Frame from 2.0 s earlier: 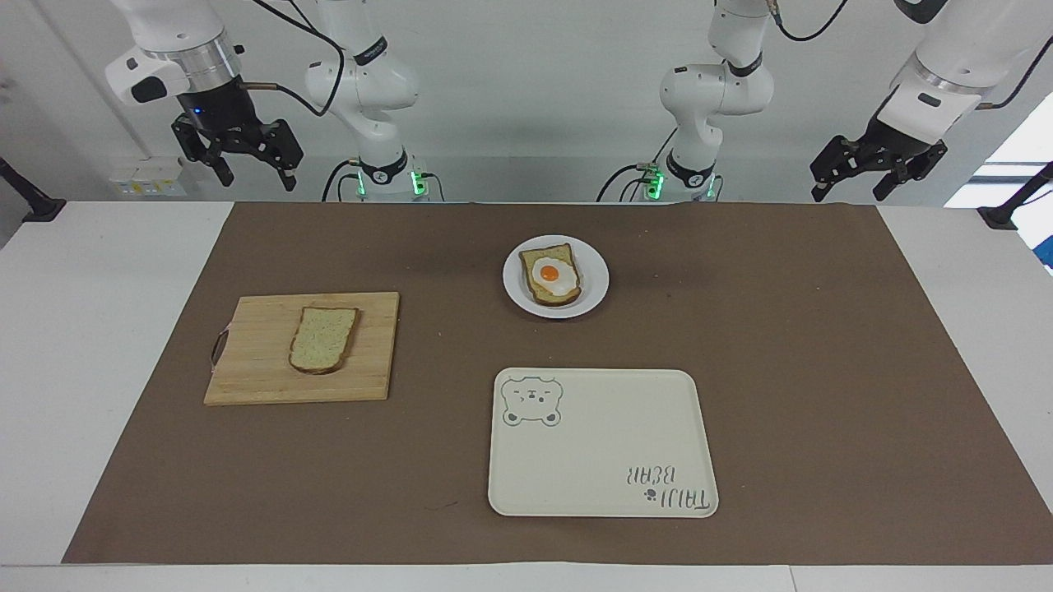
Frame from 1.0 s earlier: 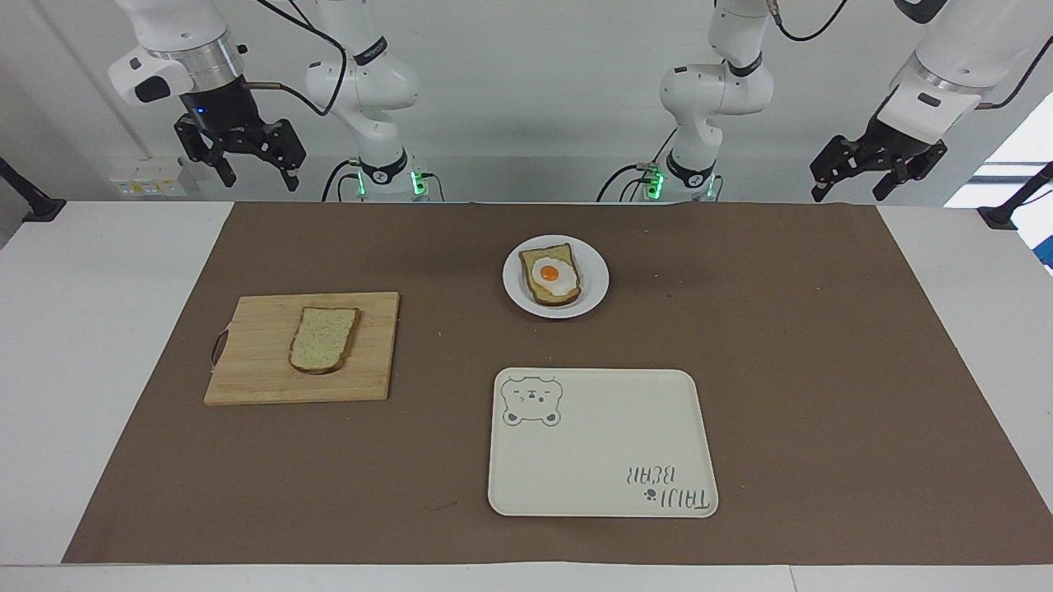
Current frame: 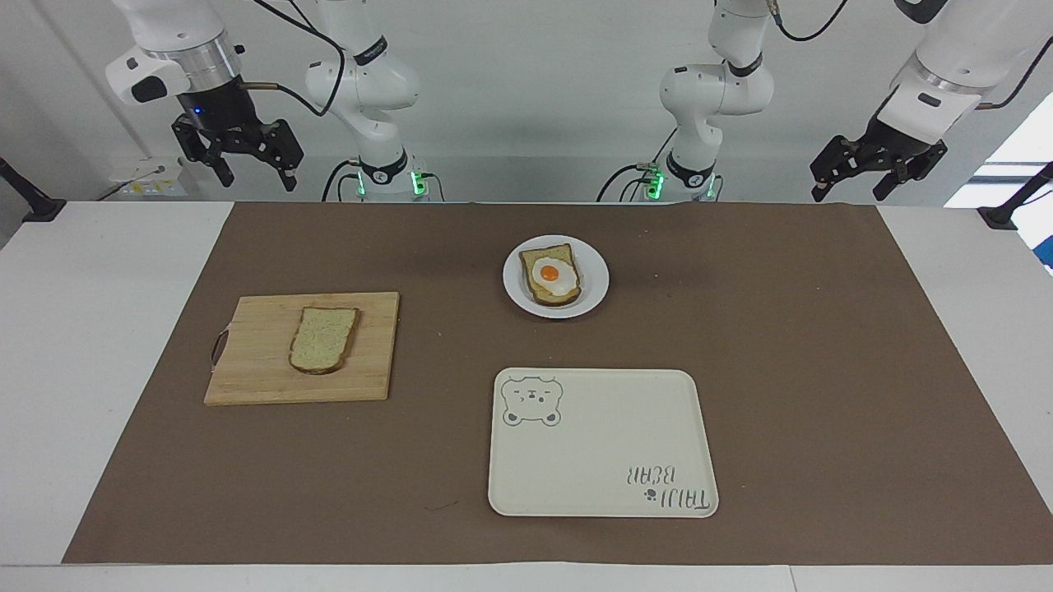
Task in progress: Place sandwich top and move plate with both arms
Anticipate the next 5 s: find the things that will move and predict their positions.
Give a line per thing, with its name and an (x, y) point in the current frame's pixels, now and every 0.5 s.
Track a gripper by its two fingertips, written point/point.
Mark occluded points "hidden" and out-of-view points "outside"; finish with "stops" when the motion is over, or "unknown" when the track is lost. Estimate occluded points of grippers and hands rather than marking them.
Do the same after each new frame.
robot's right gripper: (231, 183)/(289, 187) (231, 183)/(289, 187) (230, 183)/(289, 187) (229, 183)/(287, 187) (228, 183)/(287, 187) (228, 183)/(287, 187) (228, 182)/(286, 187) (228, 183)/(286, 188) (230, 203)/(287, 208) (229, 272)/(285, 276) (233, 331)/(285, 333)

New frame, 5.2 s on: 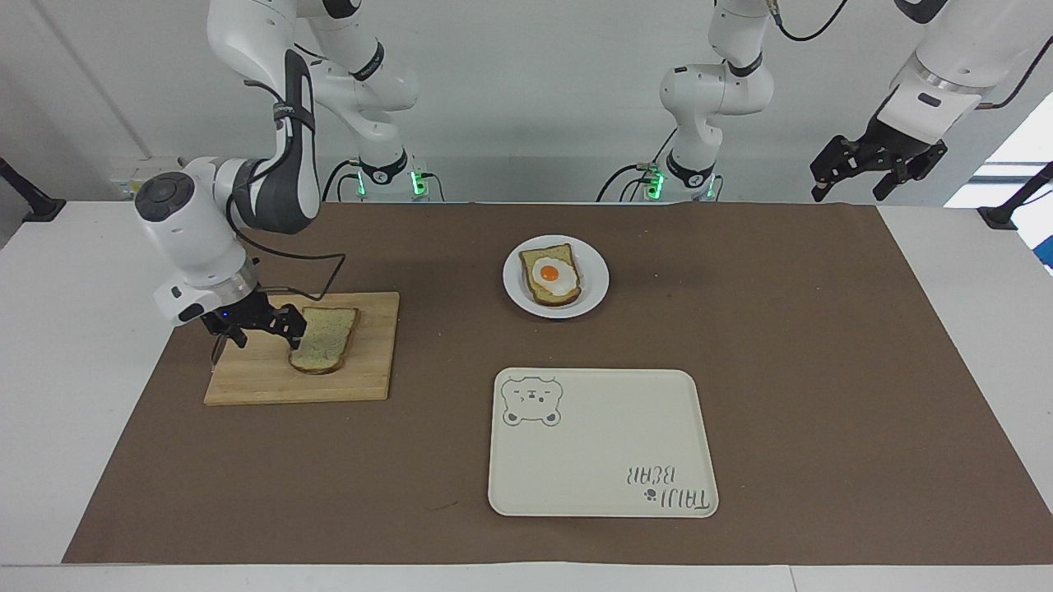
plain bread slice: (324, 339) (324, 339) (324, 339) (325, 339) (326, 340) (326, 340) (324, 340) (319, 331) (331, 311) (365, 295) (412, 280)
robot's right gripper: (244, 343)/(294, 345) (259, 351)/(305, 348) (274, 354)/(317, 351) (280, 353)/(315, 350) (297, 353)/(305, 352) (298, 352)/(303, 352) (297, 353)/(301, 353) (291, 341)/(295, 340) (306, 320)/(311, 319) (338, 304)/(342, 303) (390, 293)/(394, 291)

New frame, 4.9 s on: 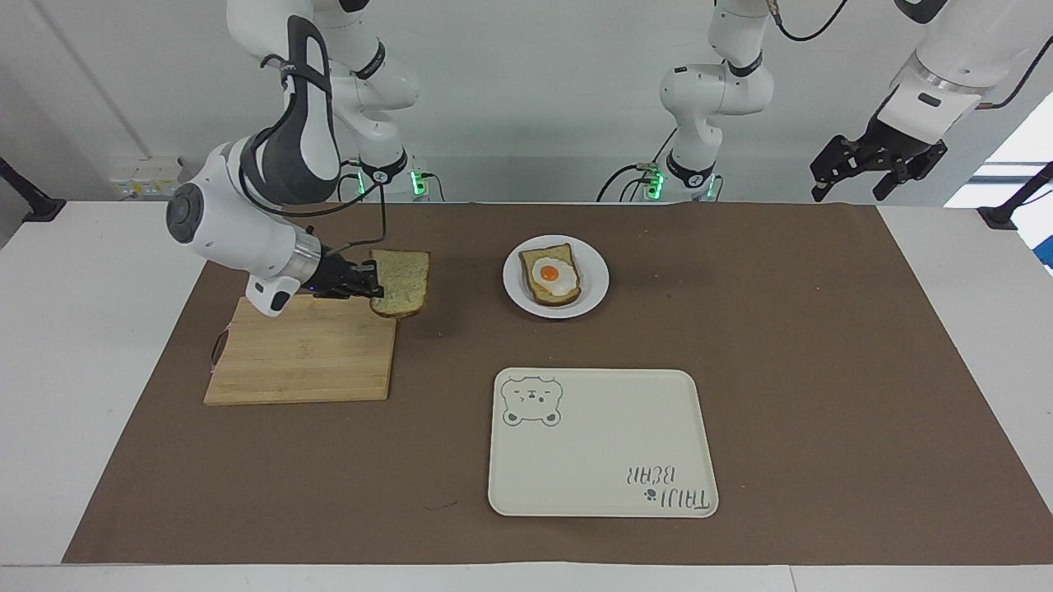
plain bread slice: (398, 283) (454, 269) (506, 261) (550, 254) (565, 258) (563, 262) (555, 273) (563, 268) stops
robot's right gripper: (375, 296)/(379, 294) (433, 282)/(438, 280) (485, 271)/(490, 269) (533, 263)/(537, 261) (548, 267)/(552, 266) (541, 274)/(545, 272) (534, 283)/(538, 282) (542, 277)/(547, 275) (530, 281)/(555, 274) (476, 293)/(519, 282) (405, 297)/(452, 289)

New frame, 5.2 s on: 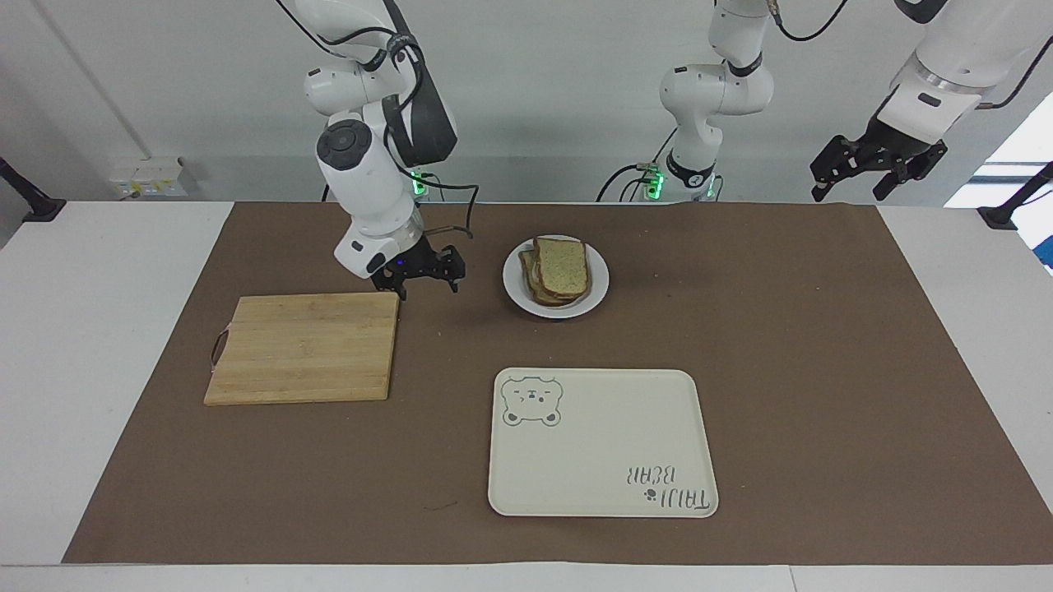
robot's left gripper: (819, 196)/(877, 195) (819, 196)/(877, 195) (802, 197)/(859, 198) (761, 242)/(809, 245) (724, 257)/(766, 268) (702, 257)/(738, 274) (693, 257)/(724, 278) (663, 268)/(687, 288) (611, 271)/(634, 289) (598, 268)/(617, 284) (595, 266)/(614, 282)
robot's right gripper: (387, 294)/(436, 288) (324, 277)/(377, 276) (274, 255)/(331, 257) (249, 224)/(309, 229) (234, 179)/(294, 186) (226, 178)/(287, 181) (212, 177)/(272, 180) (216, 180)/(276, 183) stops

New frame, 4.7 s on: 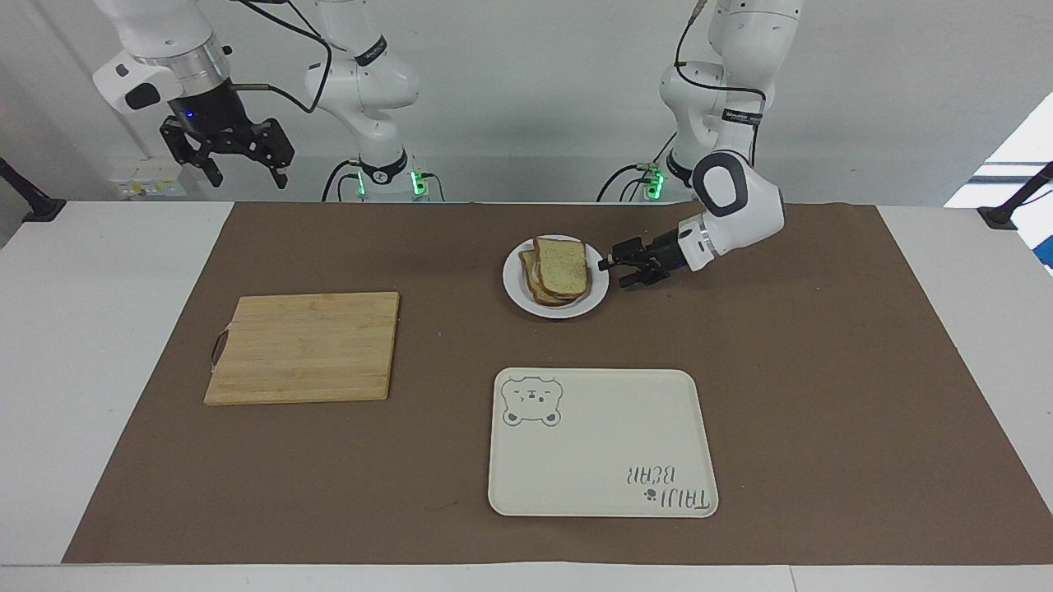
plain bread slice: (563, 268) (563, 268) (561, 268) (556, 268) (559, 273) (571, 280) (610, 334) (604, 386) (602, 405) stops
white round plate: (556, 276) (556, 276) (555, 276) (551, 276) (554, 282) (565, 290) (603, 343) (597, 396) (597, 414) stops
bread slice with fried egg: (551, 275) (551, 275) (549, 275) (544, 276) (547, 282) (559, 290) (595, 343) (589, 394) (589, 413) stops
robot's left gripper: (595, 266)/(615, 283) (594, 267)/(612, 281) (594, 274)/(598, 277) (594, 275)/(595, 276) (602, 279)/(603, 280) (622, 288)/(623, 289) (660, 336)/(661, 337) (656, 385)/(656, 386) (655, 406)/(656, 407) (656, 404)/(659, 406) (697, 397)/(717, 408)

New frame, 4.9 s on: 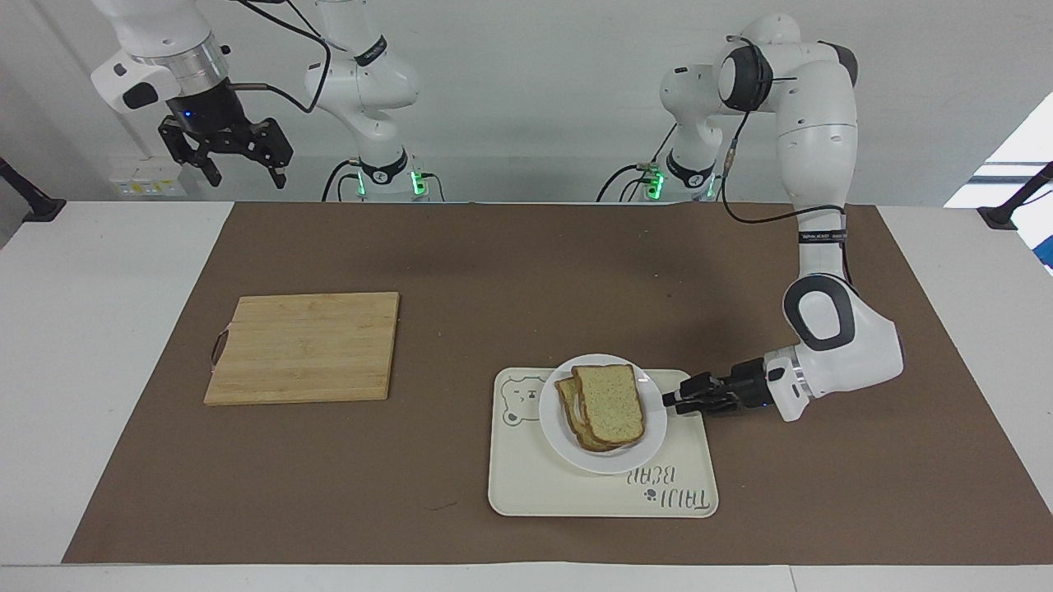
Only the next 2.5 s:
robot's left gripper: (683, 402)/(698, 411) (715, 377)/(747, 384) (752, 367)/(794, 368) (782, 329)/(834, 325) (804, 252)/(860, 249) (809, 215)/(866, 211)

